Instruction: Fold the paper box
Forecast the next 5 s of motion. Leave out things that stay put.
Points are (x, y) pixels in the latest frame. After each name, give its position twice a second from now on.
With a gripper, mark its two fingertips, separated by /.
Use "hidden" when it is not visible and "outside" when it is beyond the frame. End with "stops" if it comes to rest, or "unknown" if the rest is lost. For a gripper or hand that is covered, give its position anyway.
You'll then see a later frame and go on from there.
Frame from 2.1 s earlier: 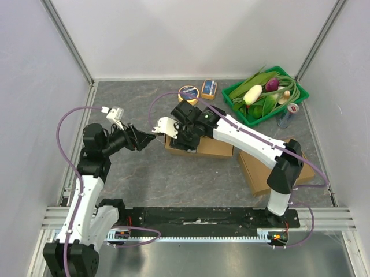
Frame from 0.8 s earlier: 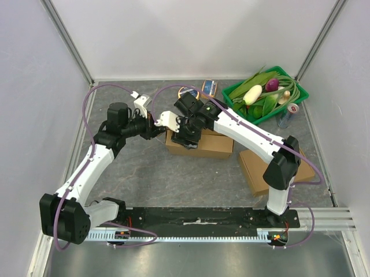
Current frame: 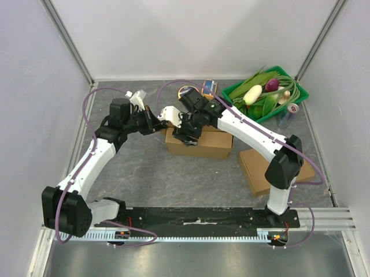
brown cardboard box: (199, 142) (198, 140) (198, 139) (197, 137) (201, 140) (202, 138) (201, 135) (200, 131) (203, 130) (208, 131) (210, 132)
robot's left gripper: (167, 126)/(167, 126) (166, 124)/(166, 124) (166, 120)/(166, 120) (164, 116)/(164, 116) (164, 122)/(164, 122) (165, 130)/(165, 130) (166, 130)/(166, 130) (167, 131)/(167, 131) (173, 129)/(173, 129) (178, 128)/(178, 128) (179, 128)/(179, 128)
robot's right gripper: (186, 144)/(188, 132) (184, 143)/(187, 126) (183, 141)/(187, 124) (181, 136)/(187, 119) (180, 129)/(192, 116) (185, 120)/(199, 108) (198, 116)/(204, 112) (192, 144)/(192, 144) (188, 136)/(188, 136) (189, 134)/(189, 134) (189, 133)/(189, 133)

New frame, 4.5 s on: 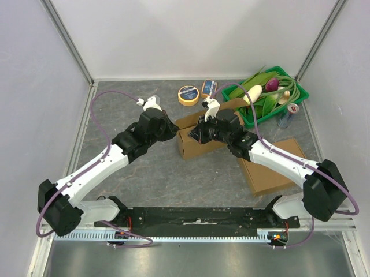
brown cardboard box: (208, 131) (210, 132) (210, 132) (210, 131) (212, 133) (213, 132) (212, 134) (212, 139) (206, 140) stops
robot's left gripper: (178, 128)/(178, 128) (179, 128)/(179, 128) (179, 128)/(179, 128) (179, 131)/(179, 131) (182, 130)/(182, 130) (181, 129)/(181, 129) (180, 127)/(180, 127) (179, 129)/(179, 129) (171, 131)/(171, 131) stops
robot's right gripper: (189, 133)/(189, 133) (189, 133)/(189, 133) (189, 133)/(189, 133) (189, 134)/(189, 134) (201, 130)/(209, 126) (246, 117)/(260, 114) (243, 115)/(257, 111) (239, 124)/(247, 122) (226, 127)/(239, 124) (238, 125)/(247, 122) (239, 126)/(239, 126)

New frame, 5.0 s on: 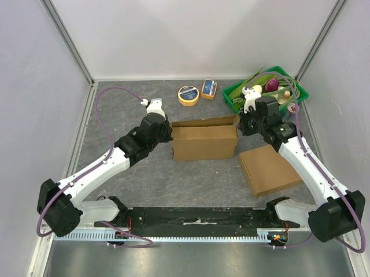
brown cardboard box: (205, 139) (205, 139) (205, 139) (205, 140) (205, 140) (204, 143) (204, 146) (203, 150) (202, 150) (199, 146) (203, 139)
robot's left gripper: (171, 130)/(171, 130) (171, 129)/(171, 129) (172, 129)/(172, 129) (172, 130)/(172, 130) (172, 130)/(172, 130) (171, 131)/(171, 131) (169, 137)/(177, 138) (177, 148)/(182, 151) (222, 166)/(223, 168) (216, 152)/(216, 152) (216, 152)/(216, 152)
robot's right gripper: (238, 126)/(238, 126) (235, 128)/(235, 128) (236, 129)/(236, 129) (234, 131)/(239, 130) (235, 119)/(241, 117) (237, 124)/(237, 124) (237, 128)/(237, 128) (233, 127)/(233, 127) (232, 127)/(232, 127) (232, 130)/(232, 130) (236, 130)/(236, 130)

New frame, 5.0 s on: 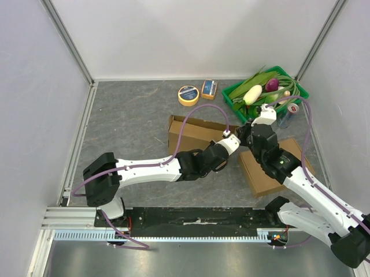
brown cardboard box: (202, 140) (206, 128) (184, 130) (181, 138) (183, 139) (184, 138) (183, 137) (183, 137) (184, 139) (187, 142) (192, 141)
robot's left gripper: (216, 152)/(216, 152) (217, 156)/(217, 156) (212, 149)/(212, 149) (210, 143)/(212, 144) (173, 153)/(184, 154) (164, 159)/(174, 152) (167, 158)/(170, 155) (161, 160)/(169, 155) (164, 158)/(172, 153) (168, 164)/(172, 161) (169, 158)/(170, 154)
robot's right gripper: (236, 129)/(236, 129) (240, 131)/(240, 131) (215, 135)/(216, 135) (209, 144)/(222, 143) (216, 130)/(231, 129) (206, 131)/(216, 129) (207, 128)/(213, 127) (207, 124)/(216, 123) (205, 123)/(210, 123) (211, 127)/(213, 129) (219, 126)/(221, 129)

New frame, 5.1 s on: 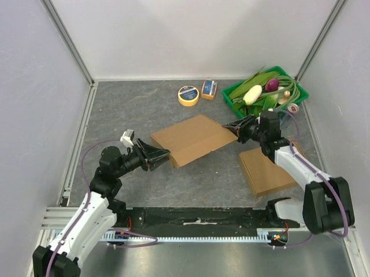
brown cardboard box: (194, 141) (189, 141) (185, 137) (179, 135) (177, 136) (175, 137) (176, 137) (176, 137) (177, 137) (177, 136) (179, 134)
robot's left gripper: (169, 156)/(170, 151) (157, 137)/(152, 131) (153, 138)/(147, 131) (147, 139)/(141, 132) (147, 147)/(140, 138) (143, 158)/(141, 148) (140, 148)/(148, 143) (143, 147)/(152, 144) (145, 144)/(154, 141) (147, 142)/(152, 141) (149, 138)/(152, 137)
robot's right gripper: (222, 126)/(223, 130) (210, 134)/(213, 138) (211, 124)/(214, 128) (201, 114)/(205, 119) (191, 104)/(201, 114) (214, 106)/(229, 108) (215, 108)/(225, 100) (205, 116)/(209, 111) (204, 115)/(205, 114) (204, 113)/(204, 113) (206, 115)/(206, 115)

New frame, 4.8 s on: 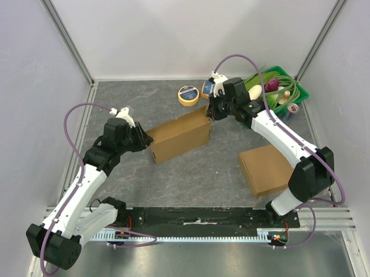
brown cardboard box: (179, 134) (179, 134) (181, 134) (181, 136) (179, 136) (179, 135) (182, 135) (183, 134) (185, 136) (188, 137) (190, 137)
robot's left gripper: (149, 140)/(152, 139) (149, 137)/(153, 136) (150, 136)/(153, 135) (149, 138)/(156, 137) (146, 133)/(151, 132) (149, 133)/(149, 133) (152, 132)/(152, 132) (153, 132)/(153, 132) (154, 132)/(154, 132) (157, 132)/(157, 132) (159, 132)/(159, 132)
robot's right gripper: (206, 114)/(206, 114) (208, 114)/(208, 114) (210, 115)/(210, 115) (211, 119)/(211, 119) (207, 116)/(207, 116) (208, 115)/(208, 115) (206, 114)/(211, 112) (211, 111)/(211, 111) (208, 113)/(214, 110) (212, 121)/(219, 117) (221, 118)/(222, 117)

